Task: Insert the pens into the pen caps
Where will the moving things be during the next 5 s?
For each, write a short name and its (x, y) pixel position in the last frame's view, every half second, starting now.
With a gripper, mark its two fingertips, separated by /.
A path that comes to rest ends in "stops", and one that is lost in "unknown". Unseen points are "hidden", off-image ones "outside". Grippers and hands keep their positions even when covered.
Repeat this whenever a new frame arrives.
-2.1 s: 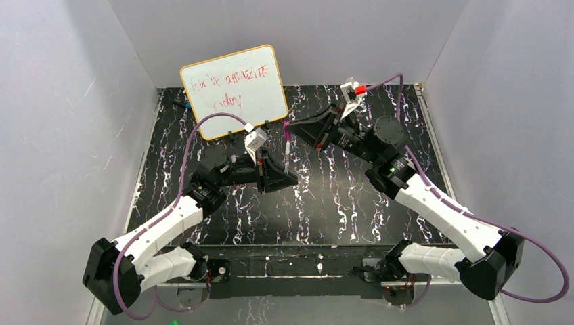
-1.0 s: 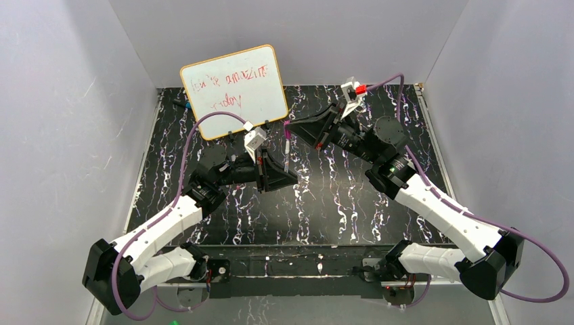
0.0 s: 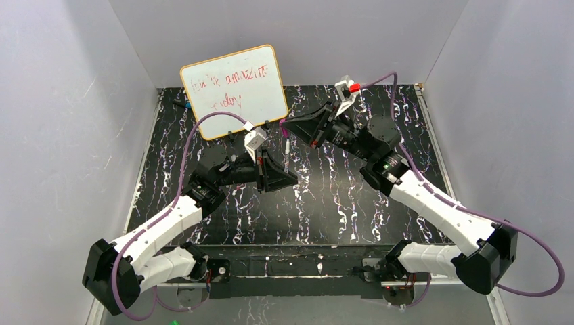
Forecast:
white pen: (287, 155) (287, 155) (287, 155) (286, 155) (286, 157) (281, 168) stops
magenta pen cap: (283, 128) (283, 128) (286, 126) (286, 127) (288, 128) (286, 129) (284, 133) (282, 137) (279, 140) stops
robot's right gripper: (282, 121)/(283, 120) (282, 120)/(283, 119) (285, 119)/(286, 118) (285, 120)/(286, 119) (287, 121)/(287, 120) (282, 125)/(283, 124) (277, 136)/(277, 134) (278, 137)/(278, 136) (277, 134)/(277, 133) stops

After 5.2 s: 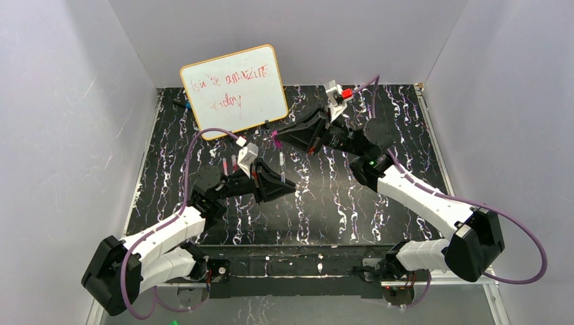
white pen: (283, 166) (283, 165) (282, 165) (281, 166) (281, 165) (282, 164) (282, 162) (282, 158) (285, 147) (283, 147) (280, 151)
magenta pen cap: (276, 140) (276, 140) (277, 139) (277, 138) (277, 138) (277, 138) (277, 138) (279, 136) (284, 130) (285, 132) (282, 136)
robot's left gripper: (296, 186)/(296, 188) (296, 184)/(296, 186) (296, 185)/(296, 187) (294, 185)/(295, 187) (295, 185)/(295, 187) (296, 183)/(296, 185) (295, 180)/(295, 182) (295, 174)/(295, 176) (296, 160)/(297, 162) (292, 157)/(293, 160) (290, 172)/(290, 174)
robot's right gripper: (275, 133)/(275, 132) (274, 134)/(274, 132) (274, 133)/(274, 132) (276, 132)/(276, 131) (276, 132)/(276, 131) (276, 132)/(276, 131) (277, 132)/(277, 131) (278, 129)/(278, 128) (285, 126)/(285, 125) (278, 143)/(280, 133) (273, 136)/(275, 123)

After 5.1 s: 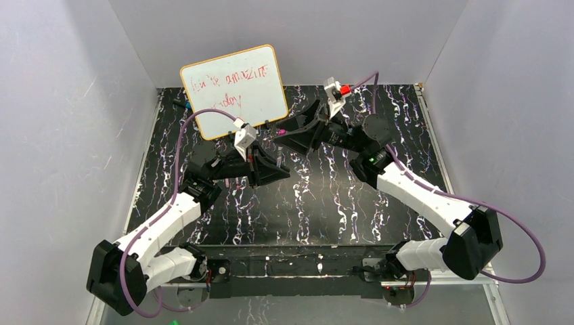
white pen: (280, 152) (279, 158) (279, 154) (279, 142) (276, 142) (272, 139) (266, 139) (257, 148) hidden hidden hidden
magenta pen cap: (282, 136) (282, 143) (281, 138) (284, 128) (282, 129) (277, 127) (270, 126) (259, 135) hidden hidden hidden
robot's left gripper: (290, 171)/(290, 173) (289, 174)/(289, 176) (290, 169)/(290, 171) (286, 156)/(285, 158) (282, 156)/(281, 158) (278, 154)/(278, 157) (269, 159)/(270, 161) (253, 169)/(255, 169) (250, 176)/(253, 177) (249, 182)/(253, 182) (247, 181)/(257, 180)
robot's right gripper: (274, 137)/(276, 124) (272, 133)/(273, 129) (273, 128)/(273, 128) (278, 117)/(278, 117) (273, 119)/(273, 119) (267, 118)/(268, 115) (269, 126)/(280, 110) (300, 130)/(315, 111) (313, 138)/(330, 118) stops

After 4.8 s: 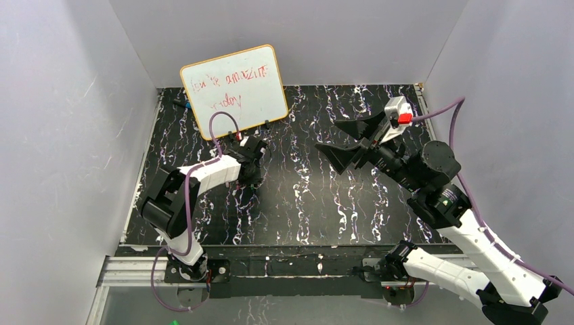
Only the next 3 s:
robot's left gripper: (249, 182)/(254, 181) (244, 177)/(263, 175) (229, 135)/(256, 142) (225, 138)/(251, 144) (226, 137)/(251, 144) (220, 137)/(247, 144) (217, 137)/(244, 144)
robot's right gripper: (317, 141)/(334, 122) (313, 139)/(332, 120) (306, 138)/(325, 133) (331, 125)/(350, 126) (339, 116)/(360, 119) (345, 113)/(366, 117) (352, 110)/(372, 118)

